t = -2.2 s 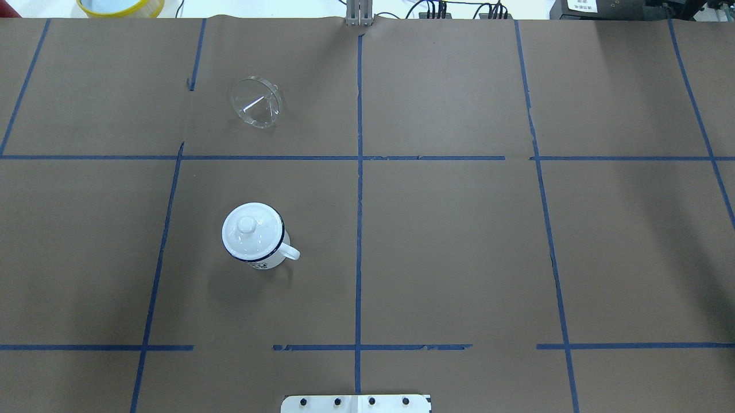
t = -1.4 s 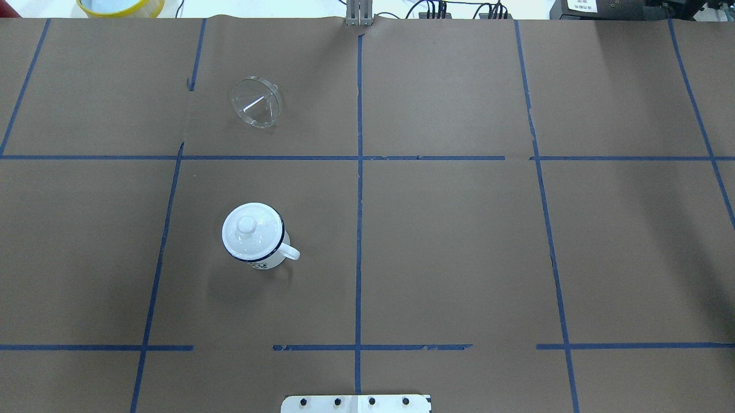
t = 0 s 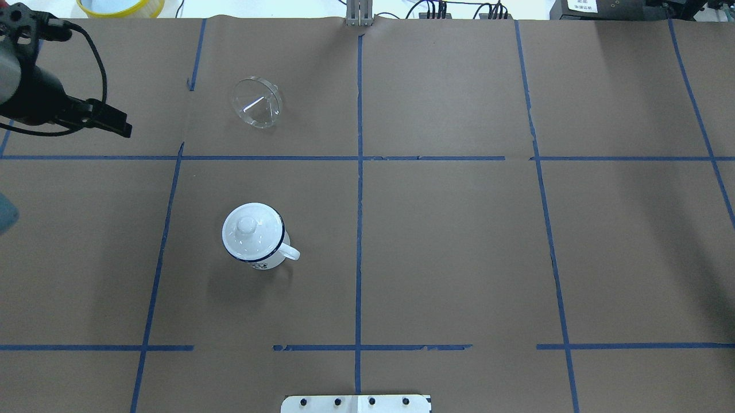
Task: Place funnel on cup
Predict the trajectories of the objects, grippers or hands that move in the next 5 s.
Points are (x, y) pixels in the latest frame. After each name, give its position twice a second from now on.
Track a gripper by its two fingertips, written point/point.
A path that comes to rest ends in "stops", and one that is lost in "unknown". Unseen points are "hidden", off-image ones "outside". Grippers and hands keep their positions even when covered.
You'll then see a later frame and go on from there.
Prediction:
white round lid with knob: (252, 231) (252, 231) (252, 231) (252, 231) (253, 230) (244, 228) (194, 221) (192, 236) (190, 251) stops
robot's left gripper: (85, 129)/(133, 135) (183, 191)/(234, 185) (220, 217)/(268, 209) (225, 224)/(271, 217) (240, 223)/(260, 220) (233, 217)/(253, 215) (180, 210)/(200, 210) (164, 231)/(182, 231) (176, 245)/(193, 245) (178, 245)/(195, 245) (170, 242)/(201, 241)

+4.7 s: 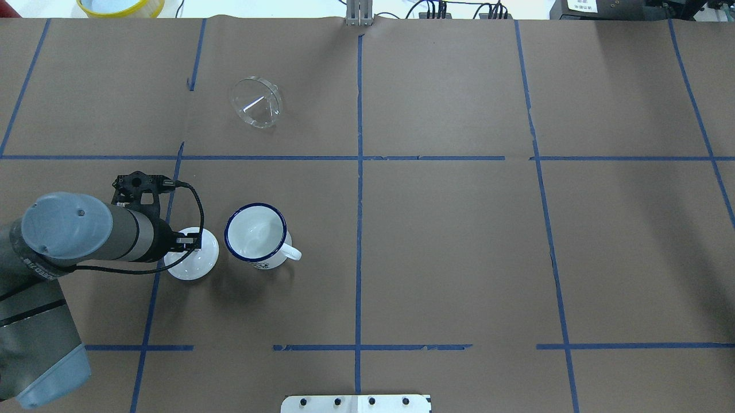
clear glass funnel: (257, 102) (257, 102) (257, 102) (257, 102) (257, 102) (259, 102) (260, 101) (265, 95) (257, 101) (216, 142) (212, 191)
robot's left gripper: (178, 245)/(195, 245) (158, 217)/(203, 215) (184, 142)/(221, 117) (239, 96)/(258, 59) (258, 94)/(270, 58) (263, 83)/(267, 70) (262, 79)/(262, 77) (271, 62)/(271, 60) (273, 69)/(274, 67) (240, 117)/(242, 116) (244, 176)/(246, 175)

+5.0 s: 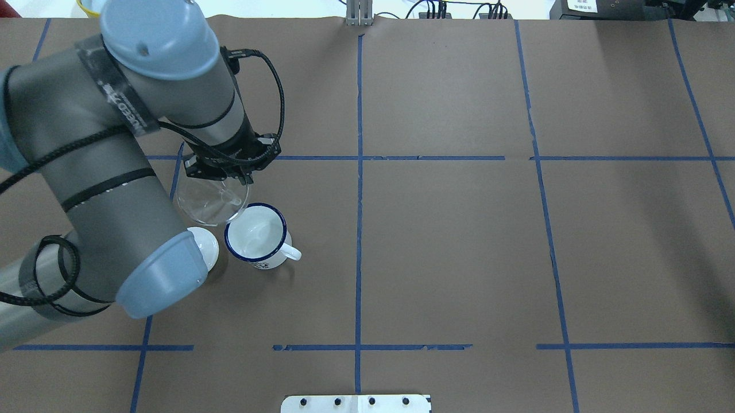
clear glass funnel: (212, 193) (243, 219) (252, 229) stops
robot's left gripper: (246, 178)/(248, 177) (269, 209)/(271, 209) (279, 218)/(281, 217) (281, 227)/(282, 227) (273, 229)/(289, 227) (247, 209)/(293, 204) (125, 124)/(178, 131) outside outside outside outside

